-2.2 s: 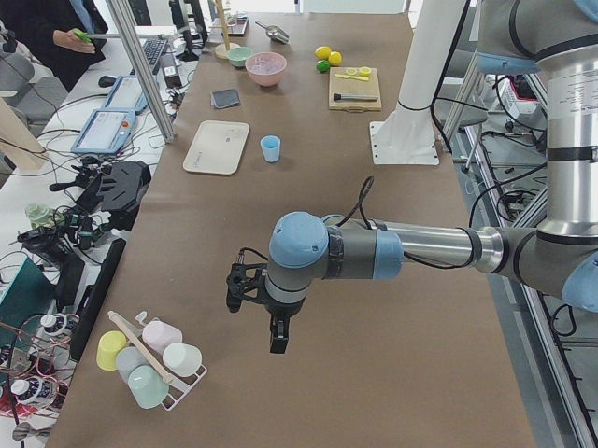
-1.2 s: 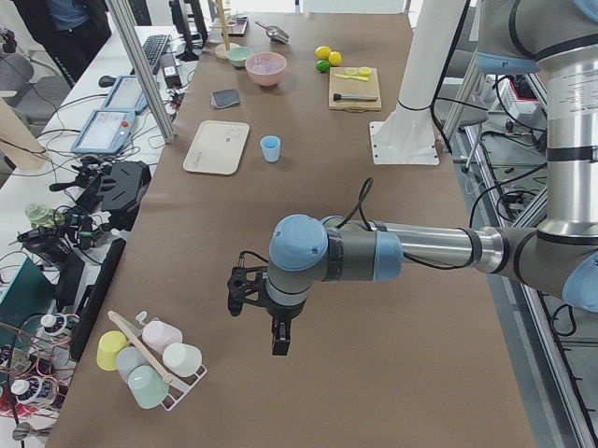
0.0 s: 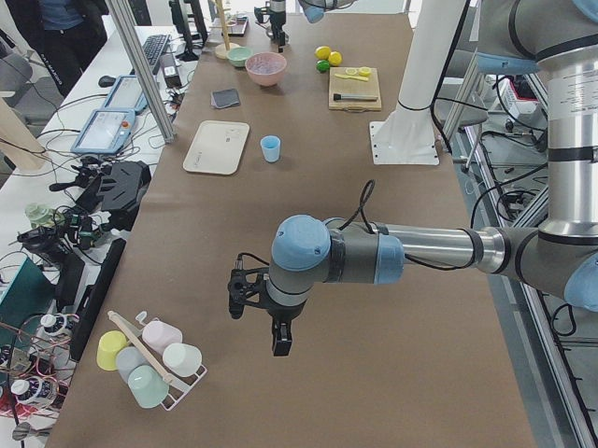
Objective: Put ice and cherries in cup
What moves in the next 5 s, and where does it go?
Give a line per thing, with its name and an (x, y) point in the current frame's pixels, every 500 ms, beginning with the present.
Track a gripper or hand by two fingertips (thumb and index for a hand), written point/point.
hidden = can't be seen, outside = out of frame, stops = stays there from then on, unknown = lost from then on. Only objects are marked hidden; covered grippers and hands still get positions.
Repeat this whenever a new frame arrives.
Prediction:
clear ice cube: (273, 70) (273, 70) (273, 70) (273, 70) (273, 70) (270, 77) (265, 88) (263, 95) hidden hidden hidden
right gripper: (281, 52)/(281, 49) (277, 62)/(277, 59) (273, 72)/(273, 68) (274, 71)/(273, 69) (274, 71)/(274, 69) (272, 78)/(270, 76) (267, 89)/(264, 88) (265, 101)/(262, 99) (266, 114)/(264, 111) (267, 126)/(266, 123) (266, 124)/(266, 120)

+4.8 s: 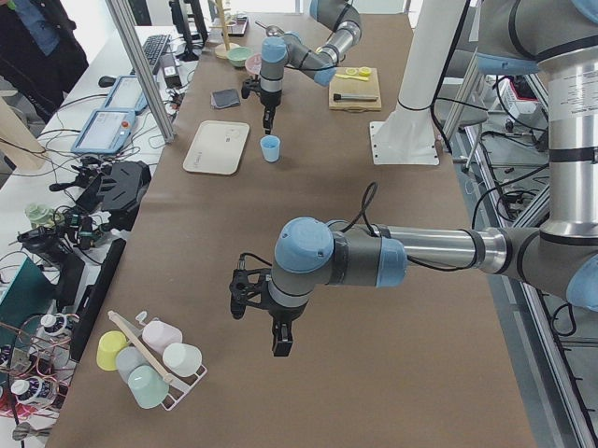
right gripper: (267, 133)/(267, 130) (263, 110)/(263, 106) (262, 89)/(262, 86) (267, 73)/(267, 69) (270, 65)/(270, 61) (272, 67)/(272, 63) stops
human hand: outside outside (30, 2)/(29, 7) (44, 1)/(43, 7) (55, 1)/(54, 5) (60, 0)/(57, 4) (61, 0)/(57, 3) (61, 0)/(58, 3) (62, 0)/(58, 3) outside outside

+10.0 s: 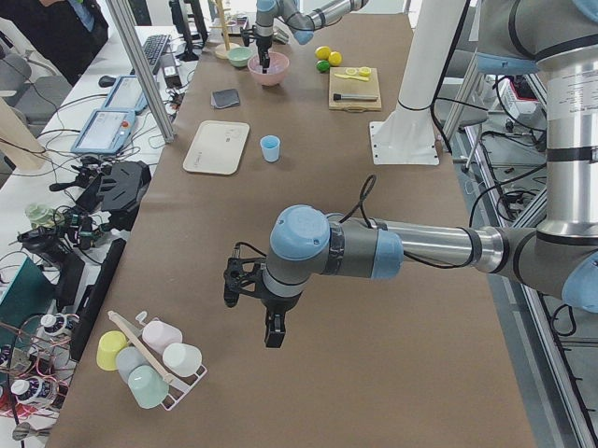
clear ice cube: (265, 71) (265, 71) (265, 71) (265, 71) (265, 71) (264, 67) (263, 80) (265, 112) hidden hidden hidden
right gripper: (264, 74)/(266, 69) (264, 74)/(267, 69) (264, 74)/(267, 69) (265, 73)/(267, 69) (265, 72)/(267, 68) (264, 68)/(265, 65) (263, 81)/(264, 79) (265, 113)/(266, 111) (267, 126)/(268, 123) (269, 135)/(269, 132) (269, 120)/(271, 116)

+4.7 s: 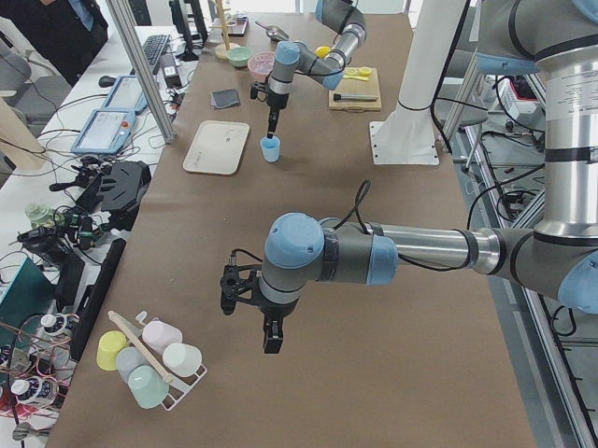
clear ice cube: hidden hidden hidden (278, 59) (278, 59) (278, 59) (278, 58) (275, 58) (269, 59) (270, 91) (273, 115)
right gripper: (269, 138)/(270, 134) (270, 111)/(272, 107) (271, 82)/(274, 79) (276, 52)/(278, 48) (276, 54)/(279, 51) (277, 57)/(280, 54) (277, 57)/(280, 55) (274, 57)/(277, 55) (268, 59)/(270, 57) (269, 91)/(271, 89) (271, 119)/(273, 117)

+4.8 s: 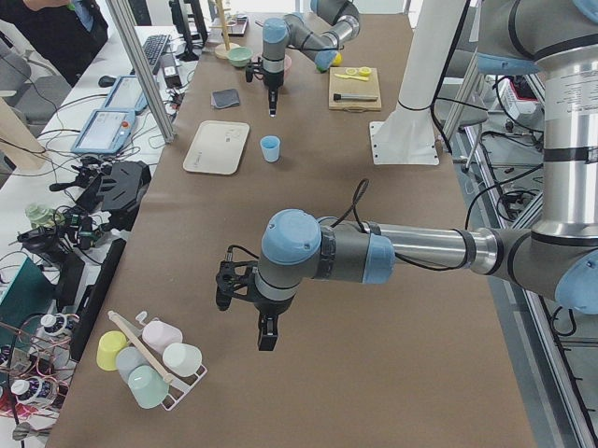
left gripper: (265, 350)/(266, 337) (261, 346)/(262, 333) (256, 342)/(257, 329) (250, 321)/(251, 309) (243, 283)/(244, 273) (236, 248)/(238, 240) (249, 251)/(250, 243) (261, 254)/(262, 247) (273, 258)/(274, 250) (278, 262)/(279, 254) (283, 265)/(284, 257)
right gripper: (272, 116)/(274, 114) (271, 124)/(273, 122) (270, 133)/(271, 130) outside outside outside outside outside outside outside outside
human hand: (69, 0)/(67, 5) outside outside outside outside outside outside outside (95, 15)/(105, 9) (97, 18)/(106, 12) (98, 21)/(107, 14)

